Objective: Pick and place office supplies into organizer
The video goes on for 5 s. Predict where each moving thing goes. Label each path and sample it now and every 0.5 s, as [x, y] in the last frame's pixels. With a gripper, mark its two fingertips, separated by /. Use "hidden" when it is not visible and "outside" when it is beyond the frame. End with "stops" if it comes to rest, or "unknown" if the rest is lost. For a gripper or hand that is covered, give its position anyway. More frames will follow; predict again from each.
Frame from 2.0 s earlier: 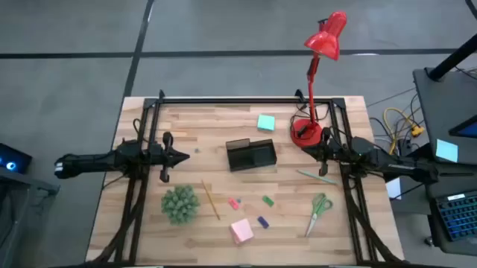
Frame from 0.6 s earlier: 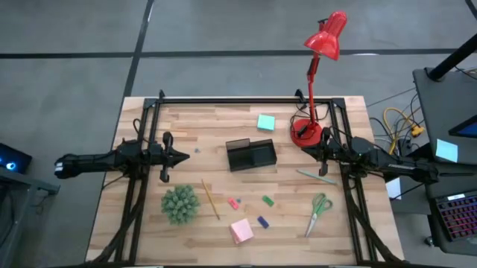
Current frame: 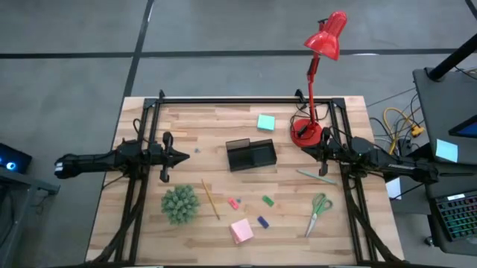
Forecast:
robot's left gripper: [189, 157]/[189, 157] [189, 158]/[189, 158] [189, 157]/[189, 157] [189, 157]/[189, 157] [189, 157]/[189, 157] [188, 151]/[188, 151] [186, 140]/[187, 144] [184, 134]/[186, 141] [188, 134]/[190, 141] stops
robot's right gripper: [301, 148]/[301, 148] [301, 148]/[301, 148] [301, 148]/[301, 148] [301, 148]/[301, 148] [301, 148]/[301, 148] [303, 143]/[303, 143] [303, 139]/[304, 136] [301, 138]/[302, 132] [293, 136]/[295, 130] [288, 137]/[290, 130] [291, 147]/[291, 141]

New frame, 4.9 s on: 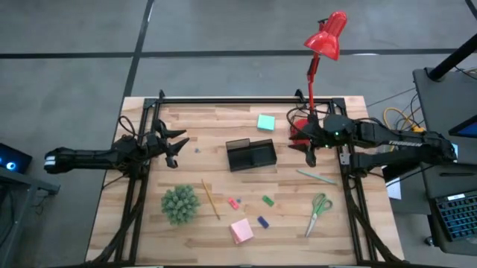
robot's right gripper: [288, 146]/[289, 140] [297, 156]/[298, 151] [307, 168]/[309, 163] [308, 174]/[311, 169] [306, 174]/[309, 169] [303, 175]/[306, 167] [309, 180]/[311, 172] [308, 176]/[310, 169] [305, 177]/[307, 169] stops

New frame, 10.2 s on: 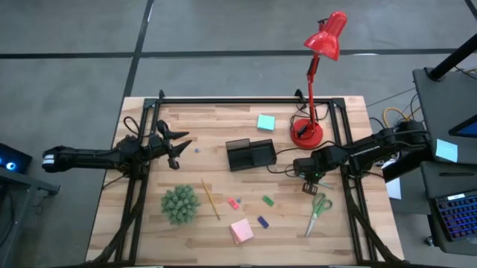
teal pen: [315, 182] [313, 182] [310, 182] [300, 177] [289, 165] [277, 157] [269, 152] [264, 147] [263, 141] [265, 138] [266, 135]
robot's right gripper: [309, 180]/[309, 179] [308, 180]/[308, 180] [305, 179]/[305, 179] [294, 176]/[295, 176] [284, 166]/[284, 166] [270, 155]/[270, 155] [263, 146]/[263, 146] [260, 142]/[260, 142] [260, 137]/[260, 136] [263, 134]/[263, 134] [266, 133]/[266, 133]

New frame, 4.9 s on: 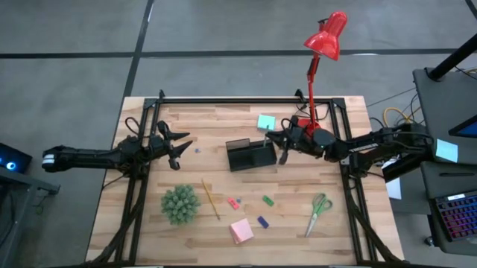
teal pen: [266, 136] [267, 134] [263, 130] [256, 132] [249, 133] [243, 134] [243, 136] [243, 137] [243, 138] stops
robot's right gripper: [265, 133]/[265, 133] [266, 131]/[266, 131] [262, 128]/[262, 128] [247, 129]/[247, 129] [241, 130]/[241, 129] [243, 132]/[243, 131] [242, 134]/[242, 133] [241, 134]/[241, 134] [242, 136]/[242, 136] stops

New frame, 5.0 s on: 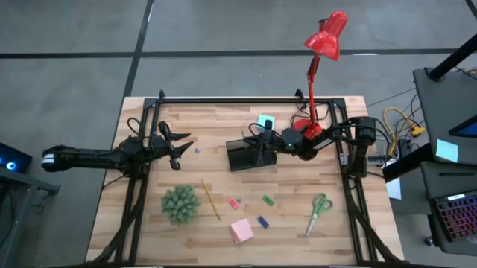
teal pen: [244, 141] [244, 142] [244, 142] [243, 143] [239, 147] stops
robot's right gripper: [243, 139]/[243, 139] [244, 140]/[244, 140] [244, 141]/[244, 141] [244, 140]/[244, 140] [243, 142]/[244, 139] [243, 142]/[244, 137] [242, 140]/[244, 135] [258, 137]/[259, 135] [283, 144]/[283, 144] [286, 146]/[286, 146] [293, 140]/[293, 140]

